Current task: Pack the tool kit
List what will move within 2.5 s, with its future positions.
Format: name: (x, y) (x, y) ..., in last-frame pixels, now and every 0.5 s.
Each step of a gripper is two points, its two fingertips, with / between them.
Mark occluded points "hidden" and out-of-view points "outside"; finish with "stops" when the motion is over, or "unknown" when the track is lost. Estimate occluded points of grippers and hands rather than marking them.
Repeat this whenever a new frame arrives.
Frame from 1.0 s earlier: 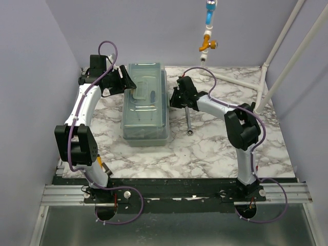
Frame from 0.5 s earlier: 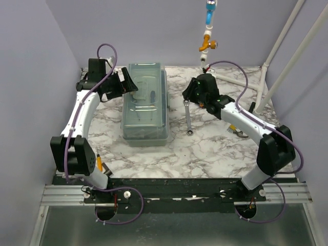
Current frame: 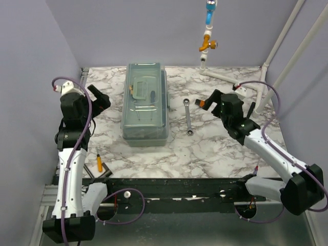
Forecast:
robot's left gripper: (91, 106)/(108, 96) (92, 124)/(107, 114) (97, 117)/(114, 114) (97, 110)/(113, 108) (98, 111)/(116, 110) (100, 110)/(118, 110)
robot's right gripper: (207, 101)/(223, 108) (213, 114)/(230, 117) (223, 113)/(241, 116) (225, 113)/(241, 116) (225, 111)/(242, 115) (225, 110)/(242, 114)

